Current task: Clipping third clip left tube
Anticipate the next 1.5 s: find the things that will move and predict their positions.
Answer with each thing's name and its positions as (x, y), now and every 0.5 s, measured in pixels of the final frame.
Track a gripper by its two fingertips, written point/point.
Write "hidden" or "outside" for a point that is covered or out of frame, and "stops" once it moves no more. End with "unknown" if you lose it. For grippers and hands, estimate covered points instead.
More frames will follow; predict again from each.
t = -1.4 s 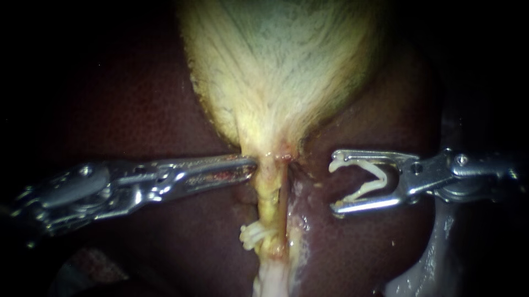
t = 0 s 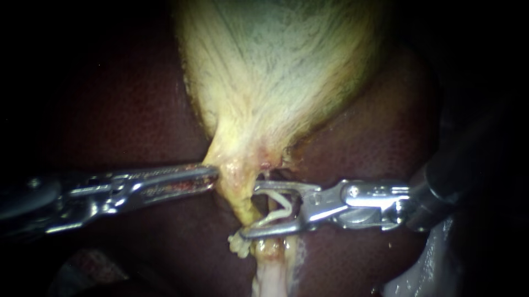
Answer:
white surgical clip: (266, 207) (253, 221) (247, 219) (246, 207)
left gripper: (218, 171)/(216, 179) (224, 171)/(222, 180) (229, 172)/(227, 180) (233, 172)/(231, 180)
right gripper: (242, 185)/(240, 234) (229, 200)/(227, 249) (223, 200)/(221, 245) (222, 190)/(219, 228)

